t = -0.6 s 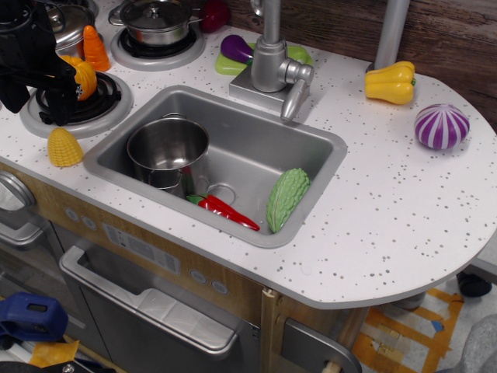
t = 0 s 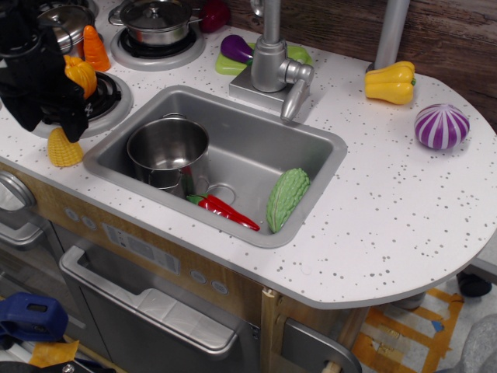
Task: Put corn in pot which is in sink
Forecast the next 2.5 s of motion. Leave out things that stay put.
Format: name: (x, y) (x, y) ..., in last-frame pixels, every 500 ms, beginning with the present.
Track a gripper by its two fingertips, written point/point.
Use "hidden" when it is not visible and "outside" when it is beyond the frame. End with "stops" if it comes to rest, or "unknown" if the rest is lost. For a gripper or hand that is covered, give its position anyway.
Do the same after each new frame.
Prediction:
yellow toy corn: (64, 148) (64, 148) (66, 147) (82, 140) (122, 113) (146, 110)
black gripper: (30, 131)/(74, 142) (36, 140)/(76, 149) (48, 147)/(80, 152) (64, 139)/(97, 145) (103, 113)/(138, 118) (128, 110)/(162, 113)

